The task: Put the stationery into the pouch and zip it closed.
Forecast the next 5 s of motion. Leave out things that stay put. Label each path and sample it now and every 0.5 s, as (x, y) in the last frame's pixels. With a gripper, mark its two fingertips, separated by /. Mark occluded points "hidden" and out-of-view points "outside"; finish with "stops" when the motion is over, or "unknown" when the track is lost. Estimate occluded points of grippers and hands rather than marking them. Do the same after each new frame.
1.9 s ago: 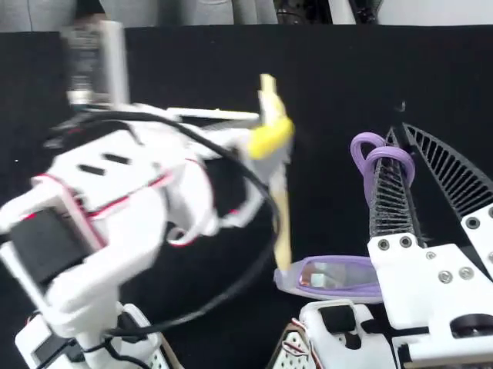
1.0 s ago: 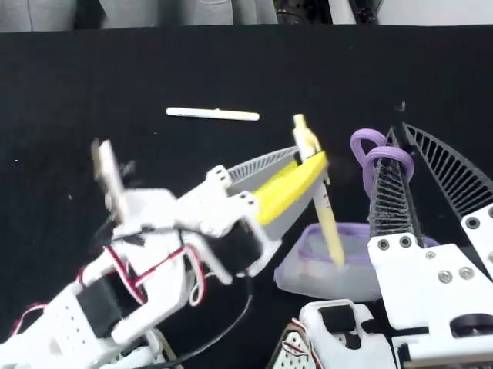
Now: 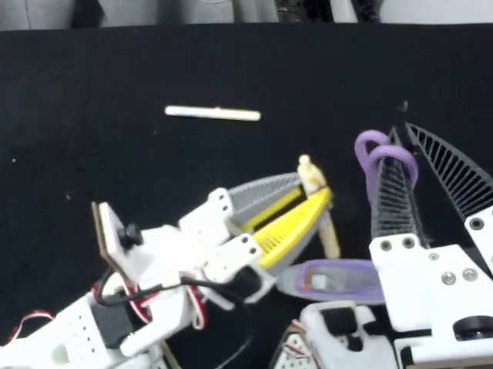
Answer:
yellow pen: (319, 207) (320, 208) (324, 259) (319, 243) (317, 243) (318, 265) (320, 287) hidden hidden hidden hidden
purple mesh zipper pouch: (351, 281) (354, 287) (343, 271) (345, 276) (347, 278) (349, 276) (350, 274) (347, 271) stops
left gripper: (307, 174)/(330, 189) (307, 175)/(330, 192) (305, 217)/(332, 244) (300, 203)/(327, 226) (299, 194)/(326, 214) (305, 192)/(331, 212) (310, 190)/(336, 210) (156, 84)/(186, 70) (160, 68)/(179, 65) (159, 85)/(172, 93) (165, 104)/(169, 119)
right gripper: (394, 126)/(405, 122) (392, 127)/(403, 123) (372, 97)/(381, 93) (372, 96)/(381, 92) (373, 91)/(383, 86) (379, 77)/(388, 73) (384, 64)/(393, 59) stops

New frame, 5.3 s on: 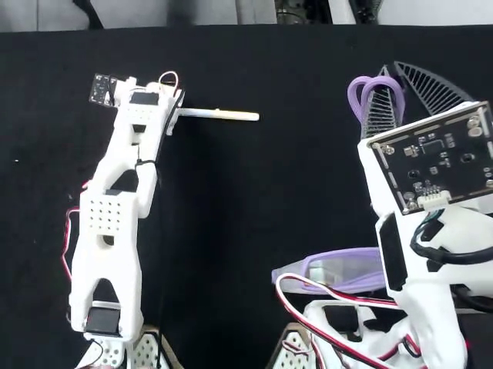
white marker with peach cap: (213, 114) (207, 120) (186, 95) (199, 72) (239, 97) (273, 157) (296, 199) (304, 219) (291, 215) (241, 230) (234, 218)
left gripper: (169, 108)/(169, 118) (166, 108)/(165, 117) (141, 78)/(139, 88) (148, 38)/(150, 45) (185, 20)/(199, 26) (229, 65)/(246, 72) (269, 104)/(286, 111) (287, 122)/(304, 128) (273, 114)/(291, 116) (220, 130)/(242, 134) (189, 133)/(208, 142)

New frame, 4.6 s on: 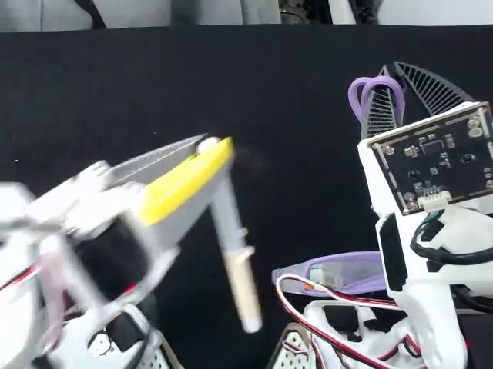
yellow pen: hidden hidden hidden hidden hidden hidden hidden (260, 210) (263, 208) (273, 218) (258, 218)
white marker with peach cap: (230, 234) (236, 214) (270, 229) (304, 244) (331, 255) (326, 252) (321, 248) (270, 226) (260, 224) (270, 234) (264, 235)
purple mesh zipper pouch: (347, 273) (347, 273) (348, 271) (349, 270) (349, 265) (342, 250) (334, 235) (255, 203) (240, 197) (264, 206) (250, 206)
left gripper: (208, 134)/(230, 139) (184, 133)/(203, 142) (237, 163)/(255, 176) (290, 192)/(307, 209) (309, 208)/(327, 225) (193, 167)/(220, 173) (76, 126)/(112, 120) (65, 133)/(99, 125) (72, 138)/(104, 130) (73, 138)/(105, 131) (112, 145)/(144, 145)
right gripper: (386, 65)/(395, 62) (386, 65)/(395, 62) (386, 65)/(395, 61) (386, 64)/(396, 60) (378, 60)/(388, 56) (337, 40)/(346, 35) (296, 19)/(305, 14) (223, 3)/(233, 2) (206, 7)/(217, 2) (284, 103)/(295, 95) (303, 172)/(311, 165)

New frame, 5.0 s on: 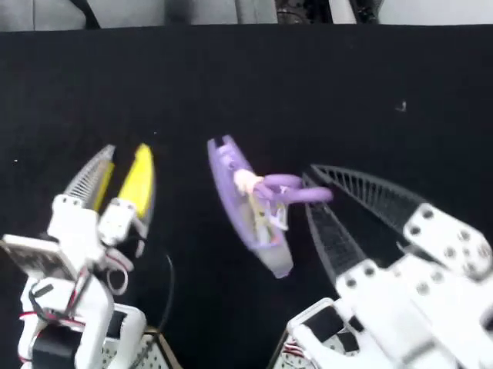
white marker with peach cap: (264, 235) hidden hidden (253, 269) (252, 266) (251, 263) (250, 259) (250, 260) (246, 252) (224, 206) (187, 200)
purple mesh zipper pouch: (250, 206) (218, 260) (225, 267) (225, 263) (227, 259) (229, 255) (232, 251) (229, 254) (225, 248) (215, 211) (200, 196)
left gripper: (112, 145)/(144, 145) (146, 192)/(181, 210) (137, 216)/(170, 238) (142, 236)/(164, 262) (152, 236)/(169, 263) (164, 231)/(177, 259) (175, 227)/(185, 254) (183, 220)/(193, 260) (190, 214)/(197, 257) (188, 210)/(187, 226) (189, 203)/(188, 223)
right gripper: (303, 172)/(311, 165) (320, 223)/(327, 216) (334, 151)/(342, 147) (342, 128)/(351, 124) (340, 125)/(348, 121) (335, 124)/(344, 120) (330, 124)/(339, 119) (335, 128)/(344, 124) (342, 131)/(351, 126) (362, 123)/(372, 119) (411, 107)/(421, 106)

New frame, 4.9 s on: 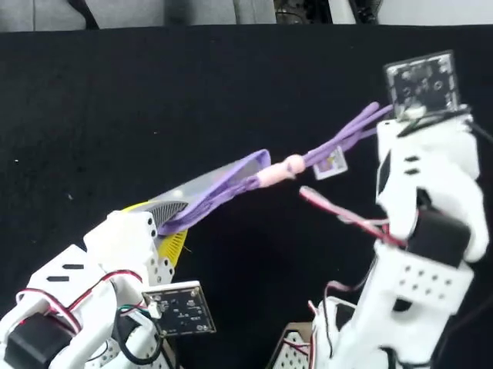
yellow pen: hidden hidden hidden hidden (160, 168) (178, 154) (196, 141) stops
white marker with peach cap: (189, 200) (178, 201) (172, 198) (170, 191) (168, 185) (169, 174) (171, 163) stops
purple mesh zipper pouch: (200, 195) (198, 199) (188, 188) (173, 169) (158, 150) (179, 143) (200, 137) stops
left gripper: (189, 203)/(188, 223) (188, 205)/(188, 223) (163, 189)/(177, 208) (123, 161)/(159, 182) (82, 134)/(141, 155) (54, 147)/(120, 152) (25, 161)/(99, 149) (40, 168)/(105, 157) (49, 194)/(55, 194) (75, 219)/(81, 219) (100, 232)/(106, 231)
right gripper: (403, 108)/(413, 107) (442, 104)/(451, 104) (433, 99)/(442, 99) (392, 93)/(401, 92) (350, 87)/(360, 85) (306, 110)/(321, 101) (262, 132)/(283, 118) (250, 83)/(287, 64) (330, 115)/(352, 101) (325, 178)/(336, 173) (322, 212)/(330, 209)

